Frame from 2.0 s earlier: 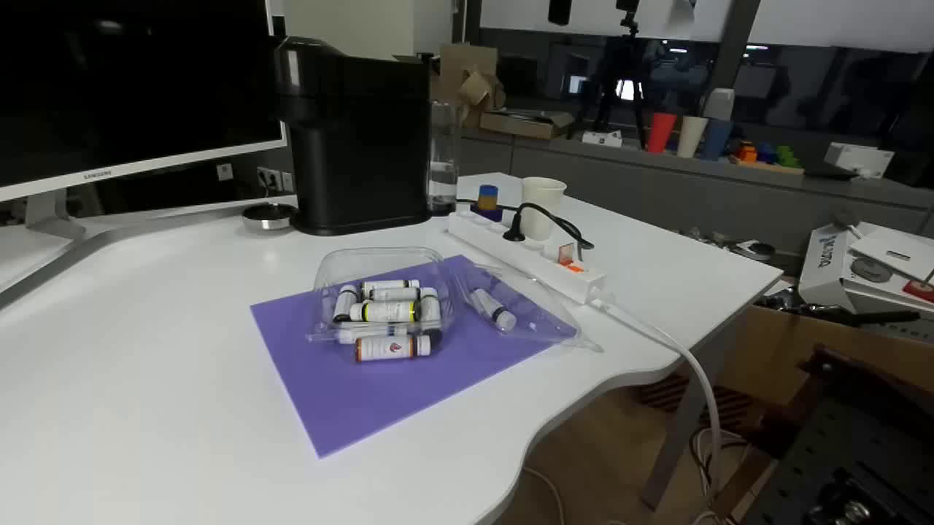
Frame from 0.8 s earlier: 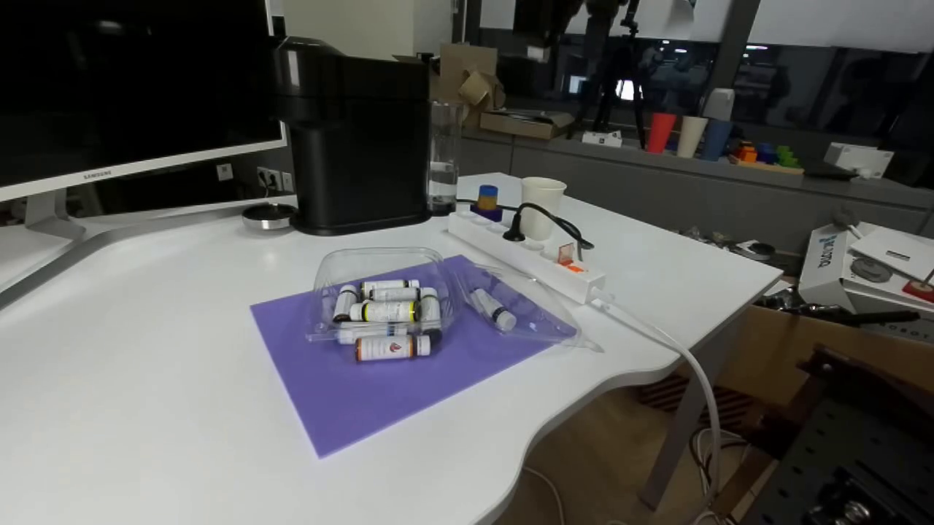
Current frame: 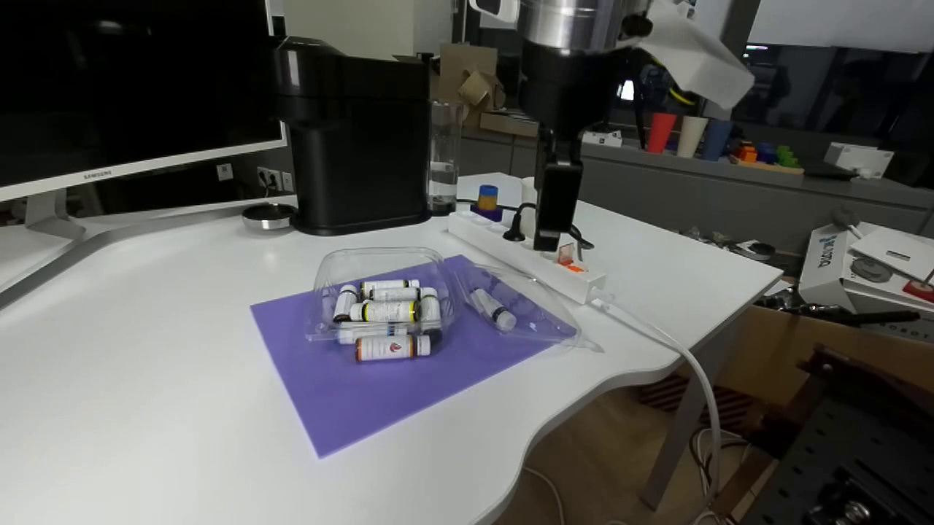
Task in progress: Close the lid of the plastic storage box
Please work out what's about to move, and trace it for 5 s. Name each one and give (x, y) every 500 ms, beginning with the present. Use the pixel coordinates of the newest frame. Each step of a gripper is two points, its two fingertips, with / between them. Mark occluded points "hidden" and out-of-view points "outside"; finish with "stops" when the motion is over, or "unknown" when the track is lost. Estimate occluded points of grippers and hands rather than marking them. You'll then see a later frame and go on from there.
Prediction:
gripper: (542, 190)/(544, 244) (541, 197)/(546, 253) (534, 210)/(544, 272) (553, 257)/(557, 324) (526, 264)/(520, 328) (529, 267)/(525, 331) (530, 280)/(527, 346) (524, 293)/(519, 359) (517, 282)/(511, 346) (511, 264)/(503, 326) (460, 204)/(449, 270)

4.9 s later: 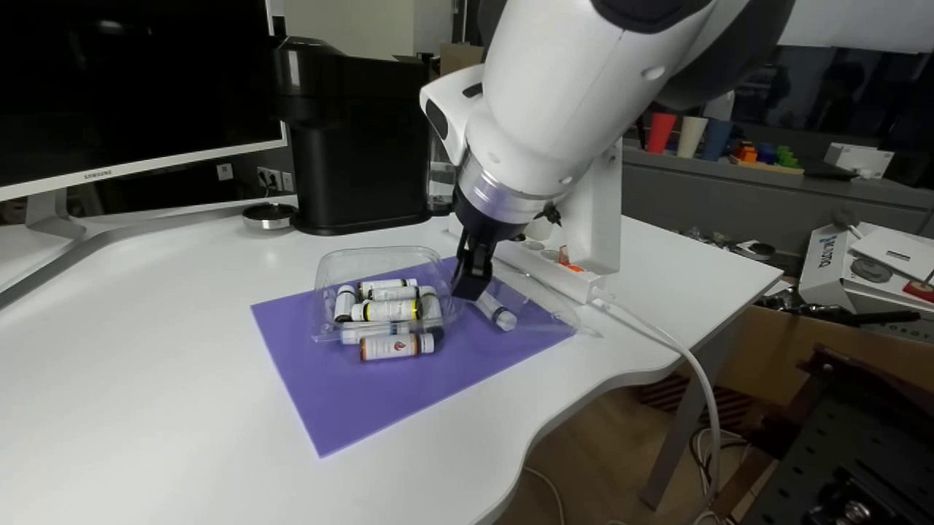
clear plastic hinged lid: (520, 298) (518, 300) (518, 300) (518, 300) (518, 300) (518, 300) (518, 300) (521, 288) (518, 270) (505, 260) (502, 265)
small white bottle with dark band: (492, 309) (492, 309) (492, 309) (492, 309) (492, 309) (492, 309) (492, 309) (492, 309) (481, 306) (468, 309) (466, 311)
gripper: (471, 219)/(460, 283) (468, 198)/(458, 265) (554, 235)/(548, 298) (579, 271)/(580, 337) (560, 289)/(565, 357) (529, 276)/(534, 342) (526, 277)/(529, 341) (521, 266)/(522, 328) (503, 230)/(500, 292) (488, 193)/(480, 255) (529, 216)/(516, 275)

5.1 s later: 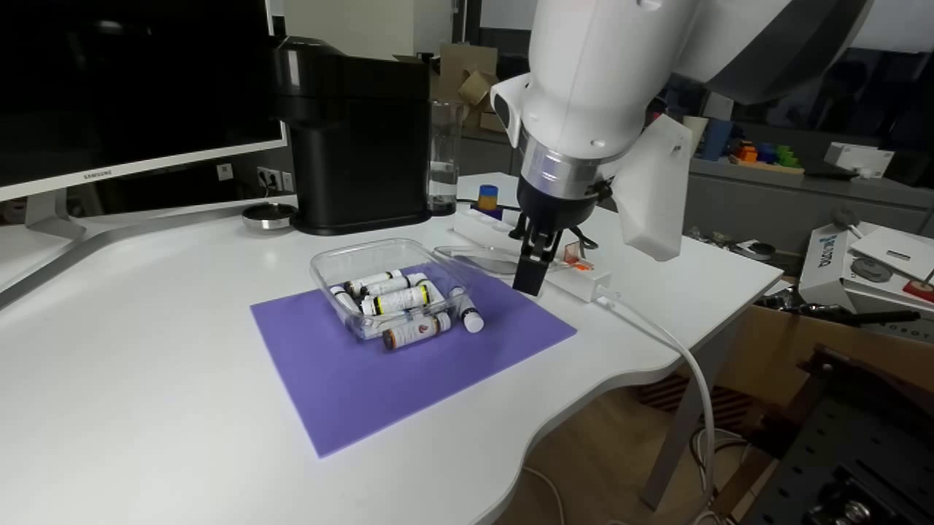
clear plastic hinged lid: (502, 267) (502, 267) (502, 267) (502, 267) (502, 267) (502, 267) (502, 267) (502, 267) (502, 267) (502, 267) (478, 244)
gripper: (544, 228)/(526, 284) (584, 227)/(539, 267) (611, 274)/(556, 300) (585, 228)/(521, 242) (585, 221)/(515, 219) (595, 231)/(526, 226) (593, 227)/(525, 219) (569, 189)/(512, 164) (559, 239)/(511, 208) (536, 288)/(492, 254) (517, 266)/(477, 233)

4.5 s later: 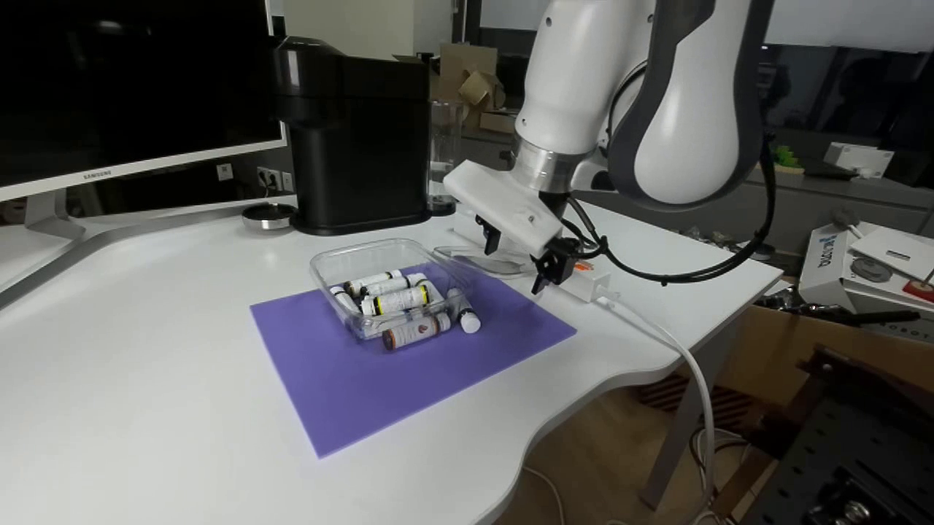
clear plastic hinged lid: (502, 267) (476, 242) (450, 218) (430, 203) (437, 227) (442, 244) stops
gripper: (535, 286)/(491, 252) (517, 265)/(476, 232) (488, 224)/(441, 197) (470, 237)/(411, 221) (519, 271)/(461, 277) (526, 209)/(471, 212) (516, 205)/(458, 198) (504, 190)/(450, 172) (492, 213)/(449, 183) (484, 233)/(449, 199) (479, 239)/(443, 205)

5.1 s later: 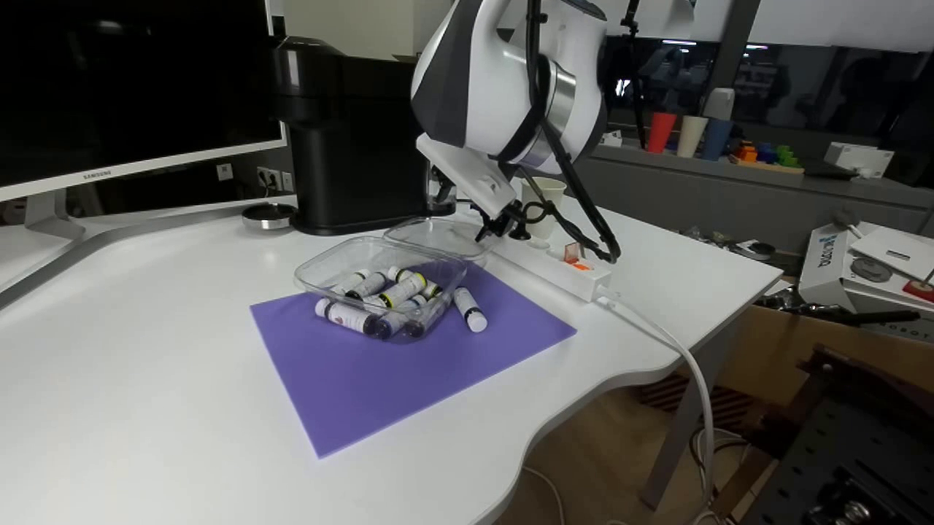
clear plastic hinged lid: (441, 241) (442, 242) (442, 244) (442, 244) (442, 244) (442, 244) (442, 242) (442, 240) (441, 234) (439, 222) (436, 210)
gripper: (480, 237)/(443, 203) (481, 238)/(442, 204) (491, 223)/(447, 189) (514, 240)/(471, 207) (517, 257)/(477, 224) (497, 246)/(458, 214) (490, 260)/(451, 228) (483, 251)/(444, 219) (474, 246)/(434, 216) (487, 222)/(450, 198) (482, 217)/(446, 194)

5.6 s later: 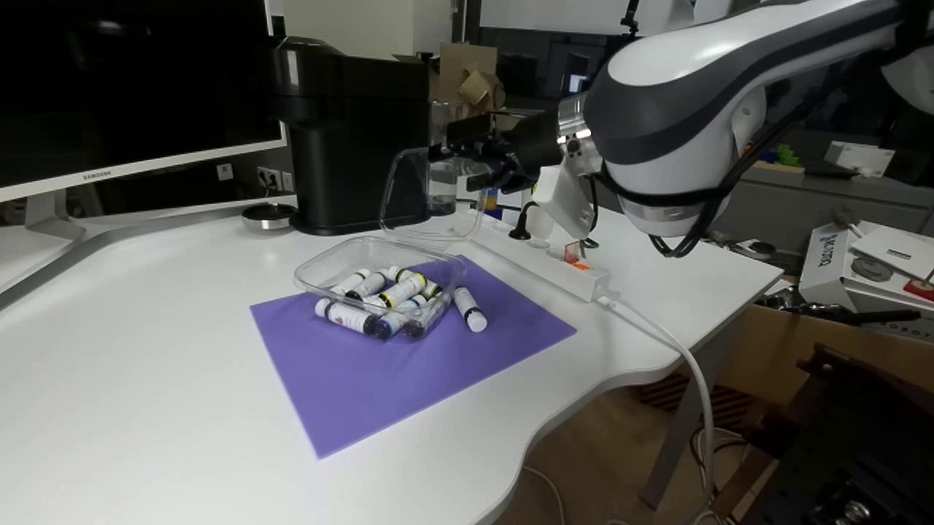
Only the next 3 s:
clear plastic hinged lid: (433, 197) (418, 194) (402, 192) (389, 197) (379, 207) (369, 234) (367, 258)
gripper: (471, 188)/(436, 163) (481, 183)/(444, 155) (433, 199)/(386, 168) (420, 203)/(368, 176) (426, 218)/(365, 199) (403, 230)/(333, 222) (387, 237)/(313, 239)

